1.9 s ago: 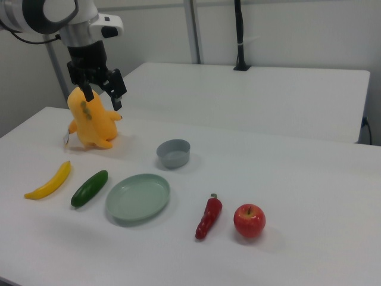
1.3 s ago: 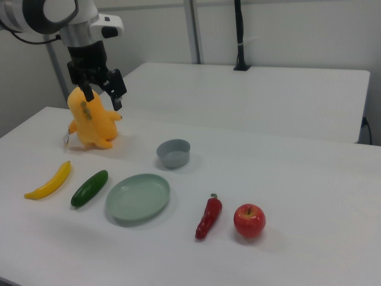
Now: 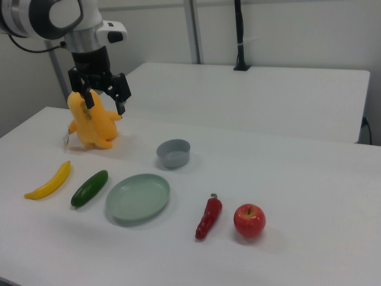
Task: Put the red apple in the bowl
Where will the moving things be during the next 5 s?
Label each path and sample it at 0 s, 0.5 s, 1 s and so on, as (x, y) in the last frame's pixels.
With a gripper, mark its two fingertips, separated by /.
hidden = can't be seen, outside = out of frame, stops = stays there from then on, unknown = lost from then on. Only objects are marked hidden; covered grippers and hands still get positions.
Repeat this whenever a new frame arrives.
red apple: (249, 220) (249, 220) (249, 220) (249, 220) (249, 220) (249, 220) (250, 221) (250, 221) (251, 222) (246, 207) (237, 188)
gripper: (122, 113)/(93, 108) (126, 116)/(97, 111) (153, 115)/(123, 110) (219, 135)/(187, 131) (252, 170)/(219, 163) (261, 190)/(229, 184) (263, 206)/(231, 200) (267, 219)/(235, 213) (266, 226)/(238, 222) (267, 222)/(239, 218) (253, 192)/(224, 189)

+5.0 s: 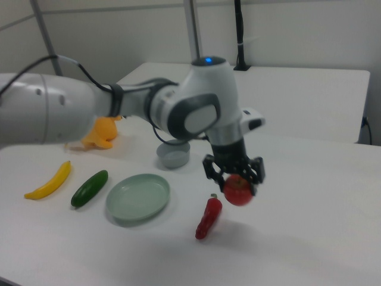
red apple: (239, 189) (207, 164) (176, 138) (159, 126) (168, 136) (171, 142) (171, 146) (172, 148) stops
gripper: (255, 193)/(226, 191) (209, 148)/(181, 147) (164, 129)/(139, 126) (171, 129)/(151, 126) (179, 139)/(160, 137) (183, 144)/(164, 142) (182, 149)/(163, 146) (183, 150)/(162, 148) (184, 148)/(162, 146) (184, 129)/(161, 128) (172, 114)/(148, 110)

